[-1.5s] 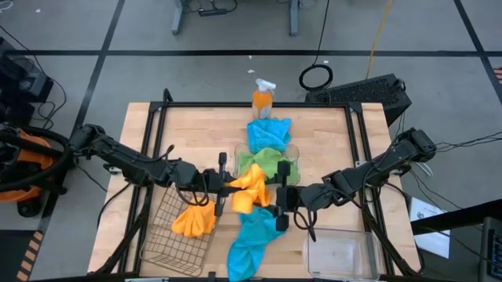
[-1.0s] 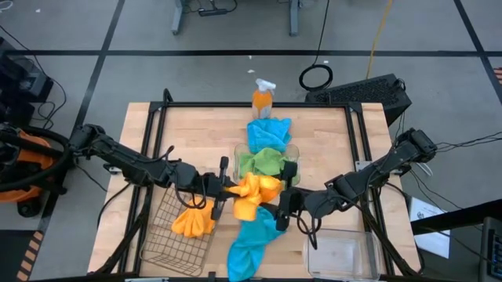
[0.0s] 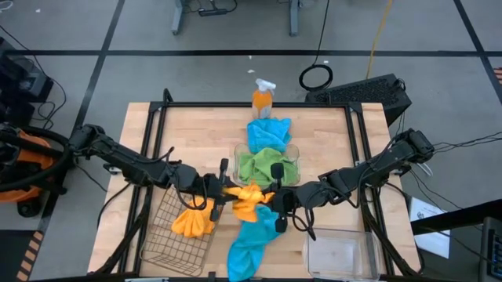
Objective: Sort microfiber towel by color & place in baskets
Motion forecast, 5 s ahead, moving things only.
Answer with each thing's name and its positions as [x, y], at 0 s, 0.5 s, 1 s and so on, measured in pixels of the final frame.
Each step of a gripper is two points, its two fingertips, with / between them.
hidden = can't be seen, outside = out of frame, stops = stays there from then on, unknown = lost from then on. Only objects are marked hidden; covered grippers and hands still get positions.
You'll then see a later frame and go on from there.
orange microfiber towel: [247, 200] [248, 196] [248, 192] [243, 191] [230, 196] [218, 201] [195, 220] [187, 232] [185, 237] stops
robot's left gripper: [250, 191]/[249, 196] [241, 181]/[243, 200] [240, 186]/[242, 209] [246, 181]/[250, 206] [247, 192]/[248, 194] [217, 199]/[217, 201] [181, 231]/[180, 233] [172, 244]/[171, 247] [173, 239]/[170, 252] [171, 239]/[168, 254] [208, 188]/[209, 204]
robot's right gripper: [250, 197]/[250, 196] [253, 187]/[253, 186] [252, 184]/[252, 183] [251, 182]/[251, 181] [251, 185]/[252, 181] [264, 198]/[266, 178] [266, 197]/[267, 178] [265, 194]/[267, 175] [264, 195]/[266, 175] [265, 194]/[266, 175] [264, 190]/[266, 171]

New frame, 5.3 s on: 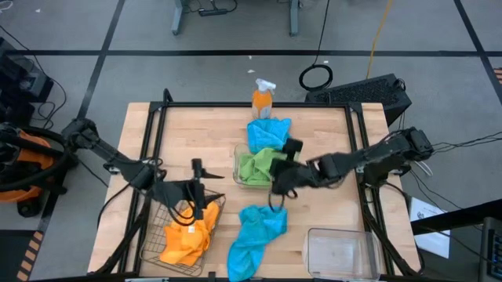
blue microfiber towel: [268, 135] [268, 135] [268, 135] [268, 135] [268, 135] [268, 135] [268, 135] [265, 137] [262, 140] [258, 143] [260, 165]
robot's left gripper: [224, 178]/[225, 194] [232, 159]/[233, 174] [232, 155]/[234, 170] [230, 156]/[232, 171] [230, 157]/[231, 171] [232, 156]/[232, 171] [232, 159]/[232, 174] [232, 159]/[232, 174] [232, 159]/[232, 174] [233, 158]/[235, 173] [242, 184]/[239, 202]
robot's right gripper: [267, 169]/[272, 151] [277, 133]/[281, 118] [285, 125]/[289, 111] [282, 128]/[287, 116] [260, 128]/[270, 119] [260, 131]/[272, 124] [262, 133]/[271, 128] [264, 132]/[265, 131] [262, 126]/[262, 126] [255, 138]/[255, 138] [270, 193]/[270, 192]

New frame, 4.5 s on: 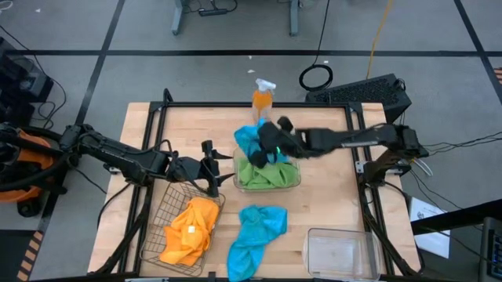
blue microfiber towel: [258, 143] [260, 165] [263, 187] [264, 207] [263, 215] [264, 222] [264, 224] [269, 230] [315, 257] [324, 251] [325, 250]
robot's left gripper: [233, 158]/[235, 173] [242, 184]/[239, 202] [265, 197]/[260, 223] [275, 202]/[269, 226] [270, 221]/[270, 223] [267, 226]/[266, 227] [267, 226]/[267, 227] [265, 226]/[260, 236] [250, 222]/[239, 241] [248, 226]/[236, 245] [248, 226]/[236, 244]
robot's right gripper: [255, 138]/[255, 138] [270, 193]/[270, 192] [274, 202]/[274, 201] [267, 208]/[267, 207] [264, 214]/[265, 212] [274, 229]/[278, 213] [267, 235]/[269, 220] [280, 236]/[280, 235] [327, 267]/[327, 266] [333, 260]/[333, 259] [328, 260]/[329, 259]

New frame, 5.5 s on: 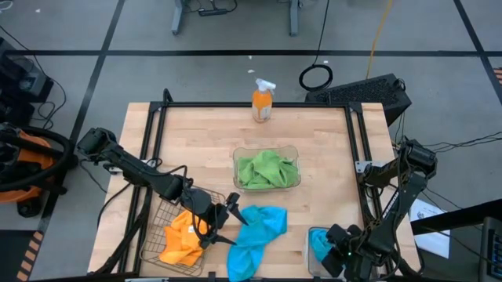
blue microfiber towel: [326, 248] [329, 250] [329, 251] [335, 252] stops
robot's left gripper: [248, 225]/[236, 244] [247, 225]/[236, 244] [247, 226]/[236, 244] [246, 227]/[235, 246] [246, 227]/[234, 246] [246, 228]/[234, 246] [245, 217]/[236, 236] [238, 217]/[232, 235] [253, 225]/[245, 242] [263, 223]/[255, 239] [262, 219]/[257, 232]
robot's right gripper: [329, 254]/[332, 251] [335, 263]/[344, 253] [336, 262]/[339, 257] [341, 250]/[341, 250] [343, 255]/[343, 255] [335, 249]/[335, 249] [337, 247]/[337, 247] [319, 242]/[319, 242] [281, 224]/[281, 224] [280, 226]/[280, 226] [285, 234]/[285, 234]

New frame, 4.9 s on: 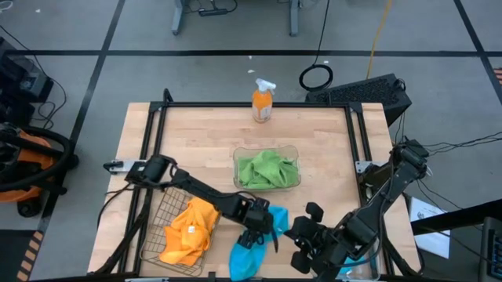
blue microfiber towel: [256, 240] [255, 236] [255, 231] [252, 228] [249, 226] [248, 230] [247, 237] stops
robot's left gripper: [262, 219]/[256, 234] [259, 216]/[258, 218] [255, 226]/[254, 228] [249, 226]/[248, 229] [245, 224]/[245, 226] [251, 229]/[250, 232] [250, 240]/[249, 243] [246, 230]/[244, 243] [246, 223]/[245, 231] [248, 228]/[248, 232] [241, 237]/[239, 249]
robot's right gripper: [285, 234]/[285, 234] [286, 235]/[286, 235] [286, 232]/[286, 232] [269, 239]/[272, 230] [253, 248]/[259, 228] [242, 233]/[250, 212] [244, 229]/[244, 227] [247, 231]/[247, 231] [243, 251]/[246, 232] [237, 241]/[242, 222] [240, 234]/[241, 232]

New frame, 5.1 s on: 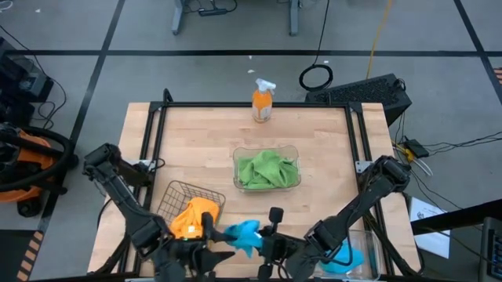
blue microfiber towel: [246, 236] [257, 225] [258, 218] [259, 212] [260, 212] [261, 213] [260, 226] [260, 219] [255, 221] [255, 224] [272, 226]
robot's left gripper: [237, 239]/[236, 252] [226, 225]/[229, 239] [250, 242]/[251, 248] [262, 226]/[260, 228] [270, 222]/[269, 226] [266, 230]/[266, 230] [248, 209]/[248, 210] [248, 208]/[248, 208] [255, 219]/[255, 219] [256, 232]/[256, 233] [224, 223]/[229, 235]
robot's right gripper: [242, 235]/[242, 232] [251, 221]/[252, 219] [248, 219]/[249, 217] [249, 211]/[250, 209] [251, 205]/[252, 203] [254, 209]/[255, 207] [255, 236]/[255, 231] [255, 234]/[260, 212] [245, 231]/[249, 209] [242, 225]/[242, 222] [255, 226]/[255, 224]

